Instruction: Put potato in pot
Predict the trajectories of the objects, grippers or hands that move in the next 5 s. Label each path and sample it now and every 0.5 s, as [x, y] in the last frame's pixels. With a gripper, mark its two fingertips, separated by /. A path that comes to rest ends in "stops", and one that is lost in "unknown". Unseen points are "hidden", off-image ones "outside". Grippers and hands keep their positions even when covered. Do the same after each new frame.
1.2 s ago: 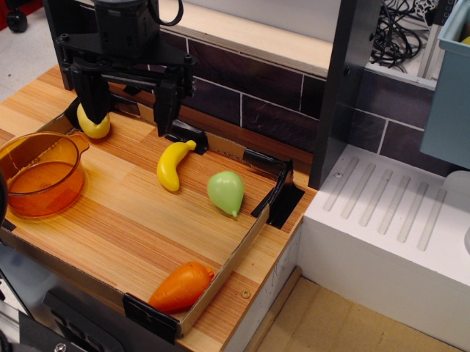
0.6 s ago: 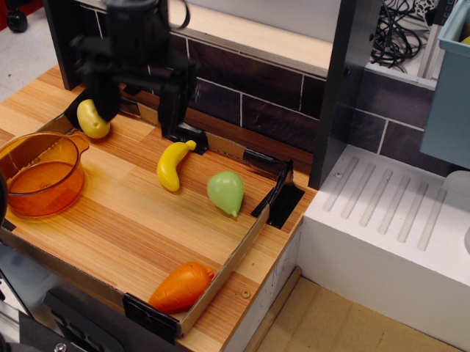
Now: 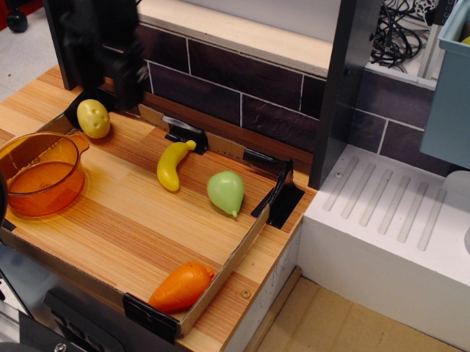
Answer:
yellow toy potato: [93, 119] [93, 119] [95, 121] [96, 124] [97, 125] [100, 110] [74, 117] [41, 126] [33, 141] [48, 172] [37, 181]
black robot gripper: [87, 92]/[128, 109] [77, 105]/[113, 118] [77, 117]/[113, 125] [81, 125]/[116, 131] [84, 124]/[115, 133] [87, 107]/[118, 116] [62, 111]/[93, 123] [30, 119]/[61, 133] [15, 125]/[48, 141] [18, 135]/[56, 153] [21, 125]/[60, 142]

